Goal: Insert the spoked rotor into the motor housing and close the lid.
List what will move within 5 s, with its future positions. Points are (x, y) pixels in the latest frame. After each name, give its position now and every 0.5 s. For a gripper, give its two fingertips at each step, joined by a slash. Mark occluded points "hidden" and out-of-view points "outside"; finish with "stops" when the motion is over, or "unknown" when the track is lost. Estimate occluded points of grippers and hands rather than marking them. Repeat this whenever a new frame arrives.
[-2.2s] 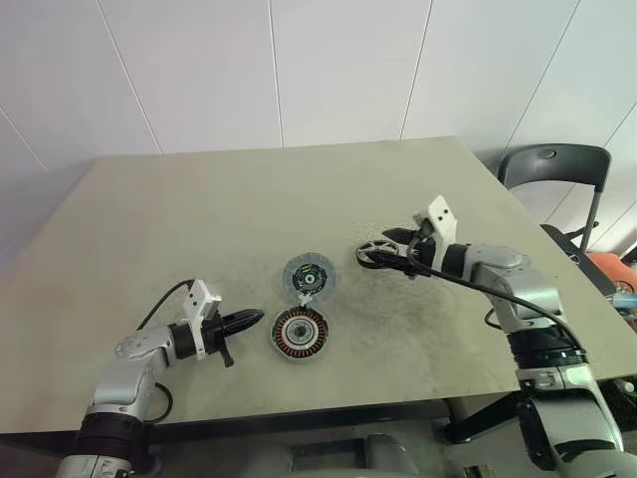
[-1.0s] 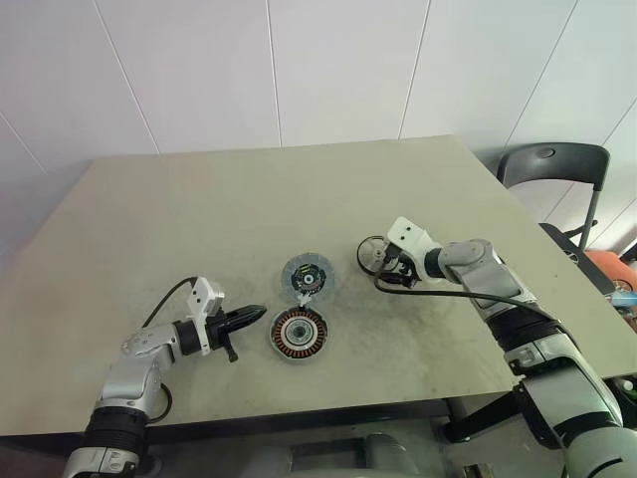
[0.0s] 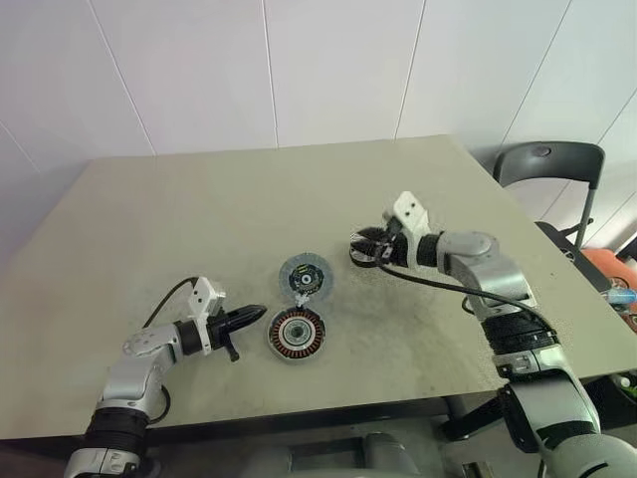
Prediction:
spoked rotor: (370, 253) (372, 253) (379, 248) (375, 233) (314, 240) (294, 312) (301, 328) (298, 330) stops
left gripper: (267, 310)/(265, 307) (267, 309)/(265, 306) (267, 308)/(265, 305) (266, 308)/(264, 305) (262, 303)/(260, 300) (241, 301)/(239, 298) (241, 283)/(239, 280) (242, 278)/(240, 275) stops
right gripper: (350, 245)/(356, 232) (364, 262)/(367, 249) (369, 266)/(372, 258) (359, 251)/(363, 247) (307, 267)/(310, 260) (298, 336)/(298, 328) (311, 356)/(309, 343) (307, 358)/(307, 344) (306, 364)/(303, 334) (305, 352)/(292, 326) (286, 327)/(279, 308)

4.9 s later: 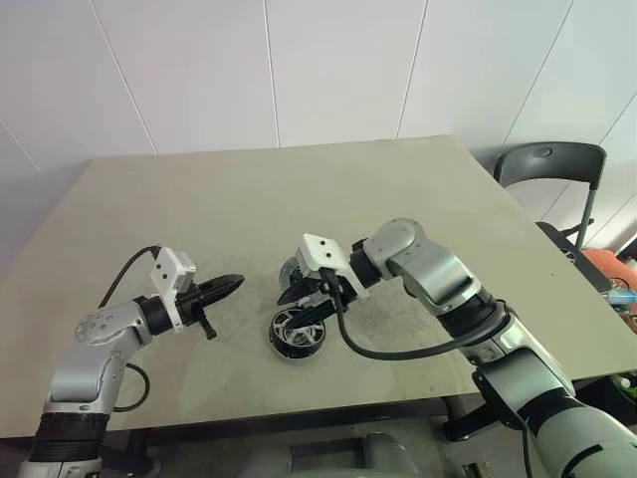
right gripper: (285, 327)/(277, 304) (292, 330)/(291, 325) (297, 342)/(289, 315) (299, 342)/(289, 316) (299, 339)/(289, 317) (299, 341)/(288, 311) (298, 343)/(287, 306) (289, 335)/(282, 303) (287, 330)/(286, 321) (290, 312)/(291, 306) (311, 309)/(310, 296)

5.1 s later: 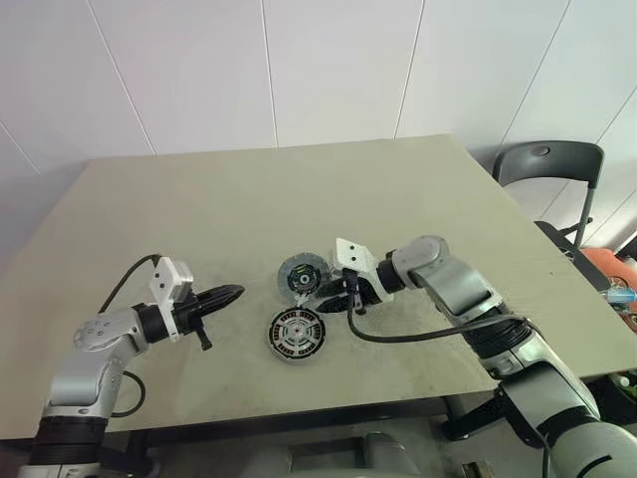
spoked rotor: (298, 333) (298, 333) (298, 333) (292, 326) (293, 317) (297, 313) (298, 309) (302, 299) (298, 305) (297, 306) (293, 308)
motor housing with copper coils: (298, 334) (298, 334) (298, 334) (292, 328) (293, 319) (297, 315) (298, 312) (302, 303) (298, 308) (297, 309) (293, 311)
grey motor lid with circuit board: (307, 278) (307, 278) (307, 278) (319, 278) (338, 289) (349, 308) (350, 301) (347, 276) (333, 265) (329, 267) (325, 267)
right gripper: (316, 310)/(315, 295) (325, 360)/(310, 314) (325, 356)/(308, 317) (317, 340)/(306, 315) (310, 337)/(305, 313) (308, 335)/(305, 310) (310, 331)/(306, 307) (317, 317)/(311, 296) (305, 308)/(304, 282) (309, 232)/(313, 216) (347, 214)/(349, 208)

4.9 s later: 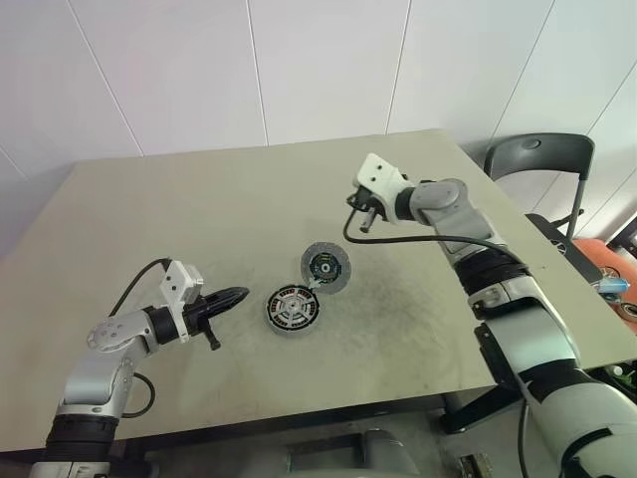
grey motor lid with circuit board: (325, 267) (321, 267) (311, 274) (301, 284) (291, 295) (287, 301) stops
left gripper: (249, 291)/(247, 288) (250, 291)/(248, 288) (246, 289)/(244, 286) (240, 286)/(238, 283) (233, 283)/(231, 280) (228, 283)/(226, 280) (231, 284)/(229, 281) stops
right gripper: (348, 202)/(351, 197) (340, 259)/(341, 251) (323, 273)/(324, 266) (306, 281)/(308, 275) (289, 288)/(291, 284) (275, 304)/(281, 293) (268, 305)/(280, 281) (262, 310)/(279, 276) (265, 316)/(280, 278) (266, 311)/(282, 277) (268, 311)/(283, 278)

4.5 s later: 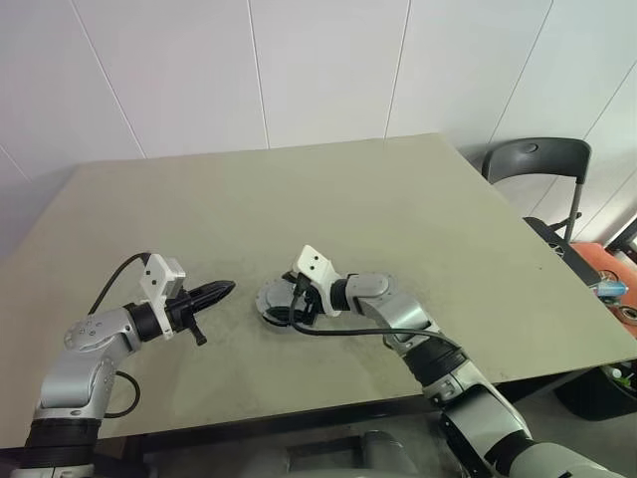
motor housing with copper coils: (283, 309) (283, 309) (283, 309) (286, 309) (289, 309) (290, 309) stops
grey motor lid with circuit board: (283, 301) (283, 301) (283, 300) (286, 301) (289, 302) (290, 303) stops
left gripper: (236, 285)/(234, 282) (236, 284)/(234, 281) (236, 284)/(234, 281) (236, 283)/(234, 280) (236, 283)/(234, 280) (237, 283)/(235, 280) (239, 284)/(237, 281) (240, 284)/(238, 281) (252, 286)/(250, 283) (271, 290)/(269, 287) (291, 293)/(289, 290)
right gripper: (266, 311)/(282, 277) (268, 311)/(283, 278) (271, 308)/(284, 278) (275, 309)/(287, 278) (279, 310)/(289, 279) (280, 314)/(290, 282) (281, 314)/(290, 282) (283, 314)/(291, 282) stops

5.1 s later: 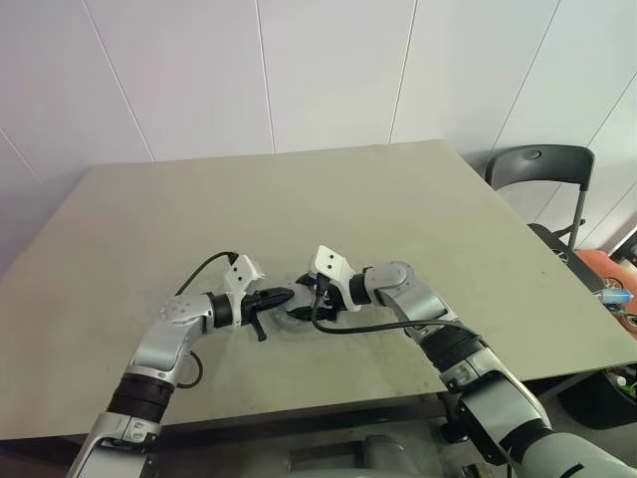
motor housing with copper coils: (296, 310) (296, 310) (296, 310) (298, 310) (295, 310) (291, 310) (287, 310) (282, 311) (282, 311) (273, 299) (284, 275)
grey motor lid with circuit board: (296, 304) (296, 304) (296, 304) (298, 305) (295, 304) (291, 304) (287, 305) (281, 308) (281, 308) (273, 294) (283, 270)
left gripper: (295, 294)/(293, 291) (298, 294)/(296, 291) (305, 296)/(303, 293) (308, 300)/(306, 297) (301, 291)/(299, 288) (299, 289)/(297, 286) (298, 287)/(296, 284) (295, 280)/(293, 277) (294, 280)/(292, 277) (279, 248)/(276, 246) (259, 225)/(256, 223)
right gripper: (287, 313)/(296, 281) (287, 313)/(298, 281) (291, 307)/(301, 275) (303, 287)/(317, 259) (316, 302)/(333, 286) (309, 311)/(323, 300) (300, 316)/(310, 310) (295, 318)/(301, 316) (294, 317)/(301, 316) (288, 291)/(296, 296) (298, 267)/(306, 278)

